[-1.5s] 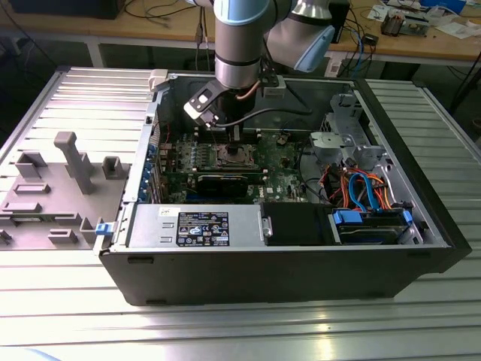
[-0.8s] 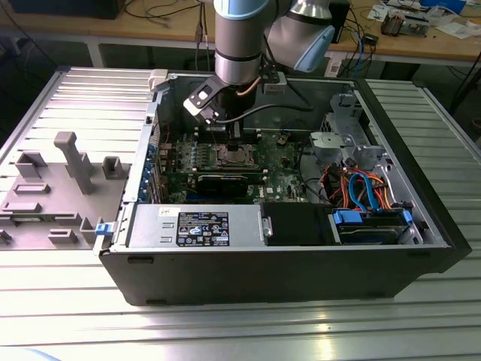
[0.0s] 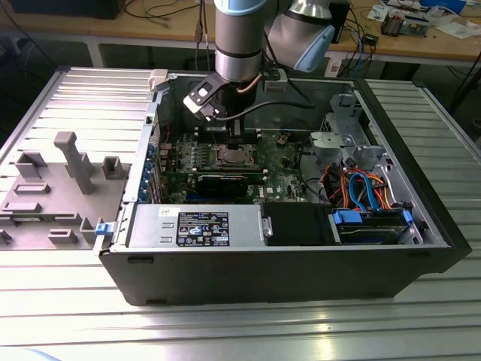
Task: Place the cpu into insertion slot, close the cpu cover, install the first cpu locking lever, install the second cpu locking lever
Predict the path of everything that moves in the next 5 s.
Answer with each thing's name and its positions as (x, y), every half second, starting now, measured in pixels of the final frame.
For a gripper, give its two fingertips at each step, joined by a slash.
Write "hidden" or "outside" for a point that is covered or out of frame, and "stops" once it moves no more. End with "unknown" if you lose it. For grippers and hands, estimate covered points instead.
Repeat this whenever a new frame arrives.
gripper: (233, 148)/(233, 148) (233, 146)/(233, 146) (233, 143)/(233, 143) (233, 140)/(233, 140) stops

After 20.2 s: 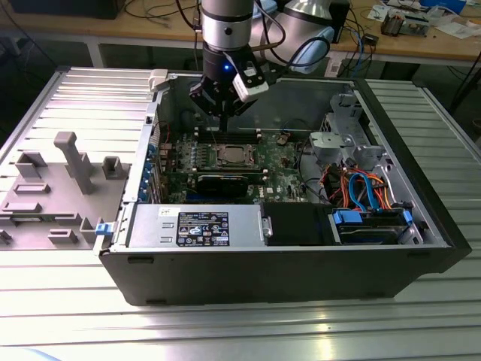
gripper: (224, 131)/(223, 131) (224, 131)/(223, 131) (221, 131)/(220, 131) (219, 130)/(219, 130) (217, 131)/(216, 131) (215, 131)/(215, 131) (215, 131)/(215, 131) (215, 131)/(214, 131) (212, 131)/(212, 131) (209, 131)/(208, 131) (206, 133)/(206, 133)

